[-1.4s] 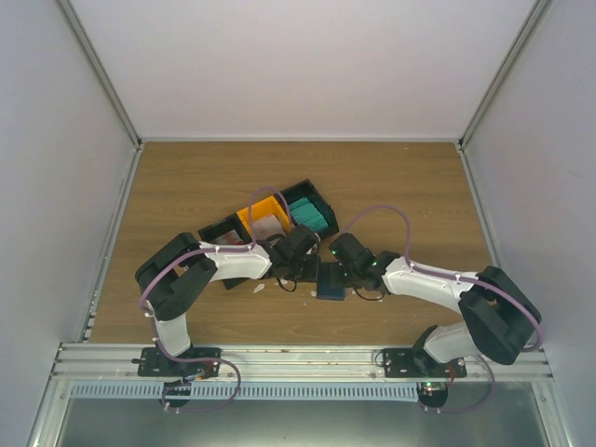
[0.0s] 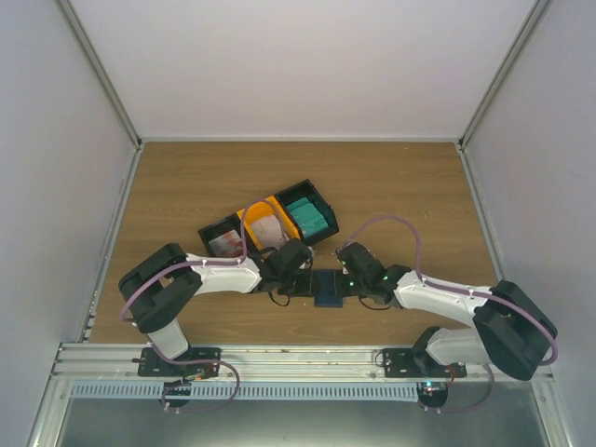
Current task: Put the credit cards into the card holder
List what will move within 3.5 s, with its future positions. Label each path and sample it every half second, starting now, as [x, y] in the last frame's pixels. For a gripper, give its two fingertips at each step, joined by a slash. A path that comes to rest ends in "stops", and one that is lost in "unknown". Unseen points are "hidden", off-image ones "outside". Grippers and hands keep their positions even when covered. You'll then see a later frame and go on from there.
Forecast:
robot's left gripper: [310, 289]/[320, 289] [313, 288]/[321, 288] [313, 288]/[321, 288] [312, 288]/[321, 287] [313, 288]/[321, 287] [313, 288]/[321, 288] [311, 280]/[323, 280] [281, 226]/[309, 230]
robot's right gripper: [332, 283]/[332, 283] [330, 283]/[330, 283] [330, 284]/[330, 284] [328, 286]/[328, 286] [328, 286]/[328, 286] [324, 290]/[324, 290] [338, 280]/[346, 282] [354, 232]/[379, 235]

